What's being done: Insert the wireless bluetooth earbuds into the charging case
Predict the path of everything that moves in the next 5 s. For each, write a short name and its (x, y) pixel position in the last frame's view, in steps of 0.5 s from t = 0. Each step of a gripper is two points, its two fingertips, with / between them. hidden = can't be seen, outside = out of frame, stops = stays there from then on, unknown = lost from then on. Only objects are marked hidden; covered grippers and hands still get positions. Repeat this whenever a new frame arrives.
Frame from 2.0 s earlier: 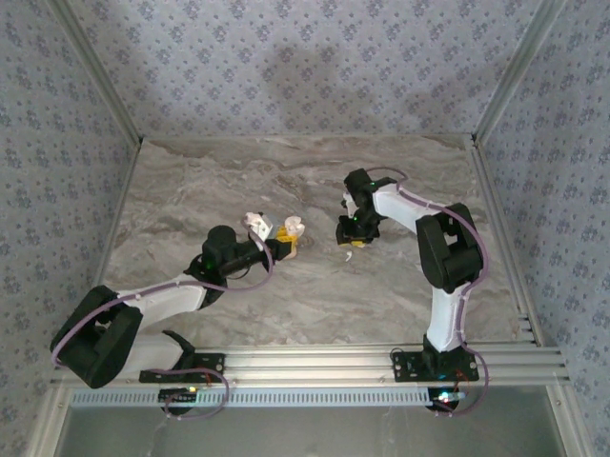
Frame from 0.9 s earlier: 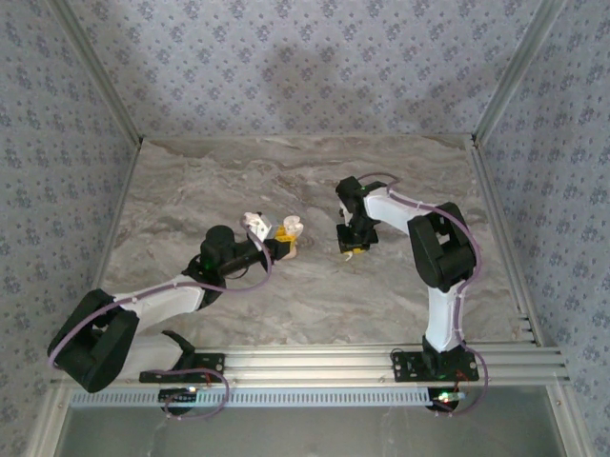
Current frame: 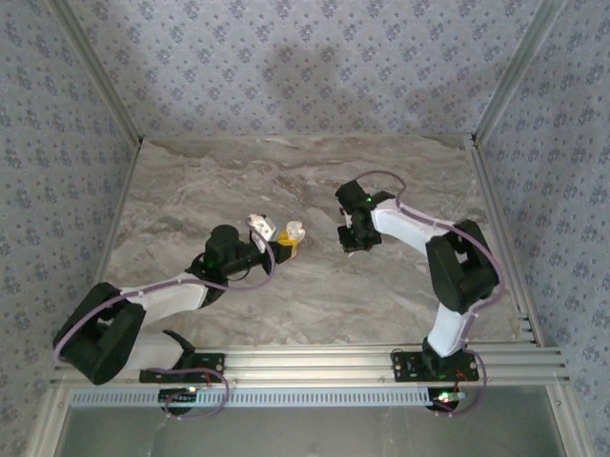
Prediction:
white charging case: (295, 231) (310, 237) (318, 244) (318, 241) (318, 239) (317, 235) (318, 234) (318, 237) (318, 239) stops
white earbud: (352, 252) hidden hidden hidden hidden hidden (319, 235) (319, 237) (318, 239) (318, 242) hidden
robot's left gripper: (293, 237)/(296, 241) (308, 243)/(310, 246) (317, 249)/(318, 252) (319, 245)/(320, 248) (319, 243)/(321, 246) (319, 242)/(321, 245) (319, 239)/(320, 243) (315, 241)/(317, 246) (317, 248)/(318, 253) stops
robot's right gripper: (350, 248)/(356, 247) (349, 228)/(354, 224) (327, 231)/(331, 225) (323, 234)/(327, 228) (321, 234)/(325, 228) (316, 242)/(322, 230) (321, 232)/(335, 215) (328, 232)/(342, 222) (327, 234)/(339, 226) (319, 239)/(324, 233) (327, 235)/(336, 229)

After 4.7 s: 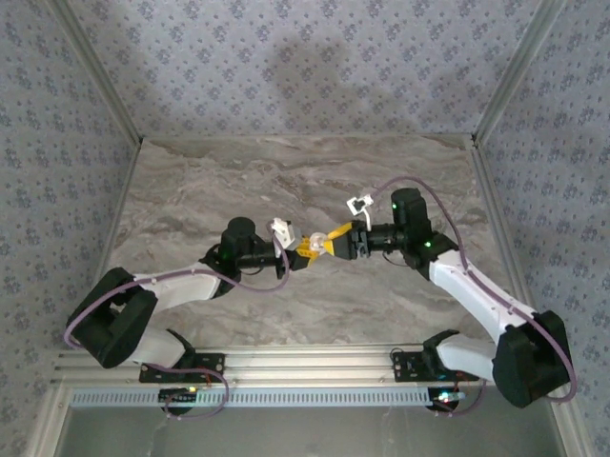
white charging case: (317, 243) (320, 243) (322, 243) (325, 231) (328, 217) (325, 221) (325, 221) (325, 221) hidden (325, 221) hidden
robot's left gripper: (316, 248)/(317, 253) (318, 250)/(318, 254) (321, 247)/(321, 252) (323, 225)/(326, 227) (326, 221)/(330, 220) (322, 225)/(331, 222) (302, 223)/(314, 219) (278, 215)/(290, 210) (247, 224)/(262, 216) (236, 227)/(253, 216) (224, 228)/(240, 216)
robot's right gripper: (324, 244)/(329, 237) (318, 236)/(325, 230) (325, 244)/(328, 237) (343, 234)/(353, 233) (374, 229)/(386, 234) (376, 230)/(387, 235) (366, 229)/(379, 235) (347, 235)/(363, 240) (302, 238)/(324, 237) (282, 243)/(304, 238) (278, 253)/(300, 248)

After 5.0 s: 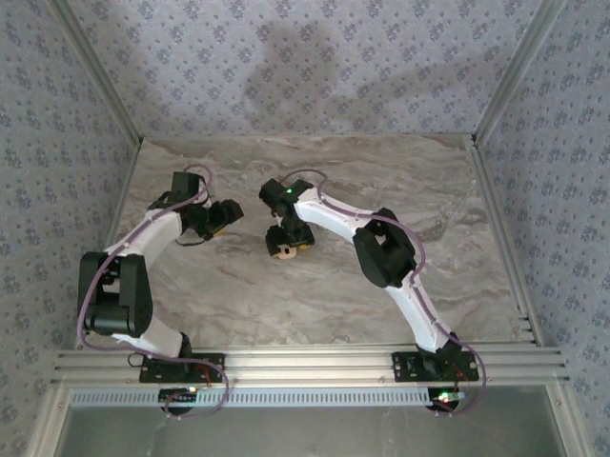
pink charging case: (287, 250) (291, 249) (296, 248) (299, 233) (302, 216) (305, 198) (309, 200) (313, 202) (316, 204) (318, 206) (319, 208)
robot's left gripper: (224, 228)/(240, 216) (222, 228)/(239, 216) (223, 228)/(239, 218) (258, 212)/(272, 212) (298, 209)/(311, 223) (301, 195)/(313, 209) (306, 197)/(312, 203) (309, 201)/(312, 206) (316, 206)/(317, 212) (318, 207)/(319, 213) (319, 211)/(319, 217)
robot's right gripper: (278, 253)/(300, 248) (283, 254)/(304, 247) (287, 250)/(302, 245) (304, 213)/(318, 215) (310, 194)/(319, 199) (306, 196)/(313, 201) (302, 197)/(308, 202) (327, 192)/(338, 194) (336, 221)/(345, 200) (329, 227)/(330, 206) (324, 219)/(323, 207)

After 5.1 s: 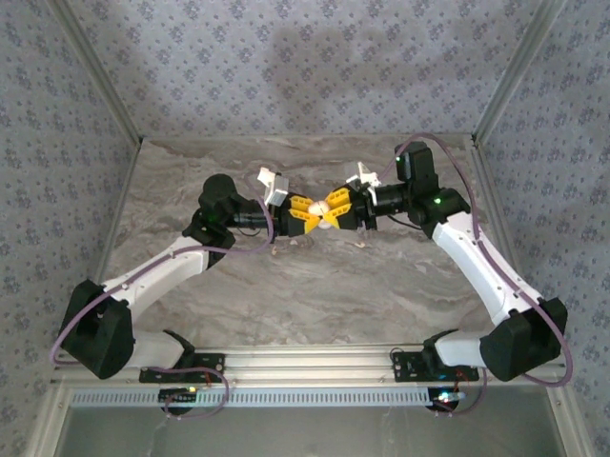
pink charging case: (319, 208) (317, 219) (315, 230) (313, 238) (312, 235) (314, 232) (316, 229) (316, 234) (315, 234) (314, 228) (315, 225)
robot's left gripper: (319, 212)/(319, 218) (313, 202)/(316, 222) (304, 222)/(307, 246) (310, 231)/(310, 252) (312, 237)/(312, 246) (313, 236)/(313, 244) (315, 231)/(315, 239) (315, 237)/(315, 245) (312, 234)/(312, 241) (316, 229)/(315, 237) (316, 228)/(316, 235)
robot's right gripper: (324, 217)/(323, 209) (332, 220)/(332, 214) (329, 238)/(329, 232) (319, 242)/(319, 237) (316, 240)/(315, 235) (317, 240)/(318, 224) (321, 235)/(322, 218) (327, 219)/(330, 203) (328, 232)/(330, 210) (322, 236)/(323, 214) (324, 227)/(326, 205)

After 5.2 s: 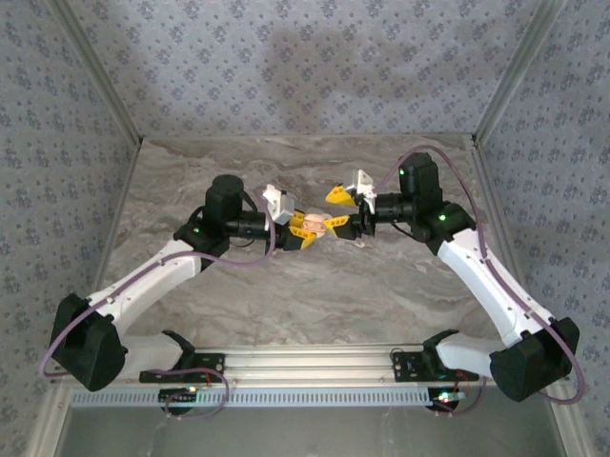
pink charging case: (315, 224) (315, 222) (315, 221) (308, 219) (305, 219) (304, 219) (302, 218) stops
robot's left gripper: (315, 229)/(315, 236) (316, 229)/(316, 236) (316, 227)/(317, 234) (309, 225)/(310, 231) (306, 224)/(308, 230) (306, 224)/(307, 230) (303, 222)/(305, 228) stops
robot's right gripper: (325, 222)/(327, 201) (325, 216)/(330, 195) (329, 214)/(334, 192) (349, 206)/(363, 199) (360, 233)/(372, 240) (355, 246)/(367, 255) (354, 236)/(366, 245) (352, 216)/(364, 224) (356, 232)/(370, 239) (354, 243)/(366, 251) (352, 237)/(363, 244)

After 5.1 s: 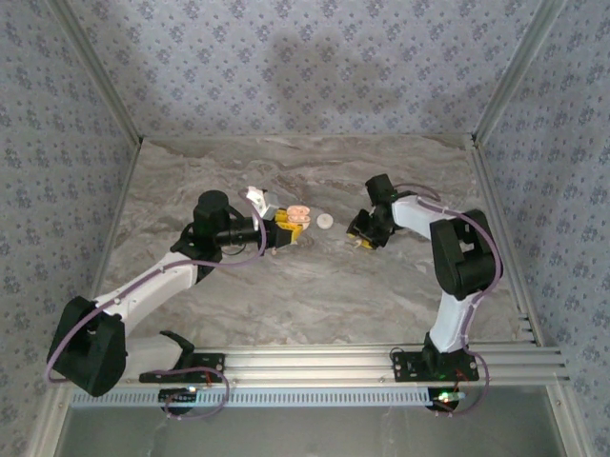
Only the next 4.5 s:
pink charging case: (298, 216) (297, 216) (297, 217) (296, 218) (296, 219) (296, 219) (296, 218) (296, 217) (295, 208) (304, 188)
robot's left gripper: (299, 221)/(301, 227) (298, 222)/(300, 227) (298, 223)/(300, 228) (298, 224)/(300, 229) (298, 225)/(300, 230) (297, 224)/(299, 230) (297, 224)/(299, 229) (297, 223)/(300, 228) (297, 213)/(299, 218) (306, 192)/(309, 197)
robot's right gripper: (352, 235)/(363, 242) (352, 224)/(363, 230) (352, 221)/(367, 219) (344, 239)/(359, 231) (349, 243)/(362, 236) (349, 241)/(359, 236) (350, 239)/(360, 234) (353, 240)/(359, 236) (357, 199)/(363, 197) (352, 157)/(358, 156)

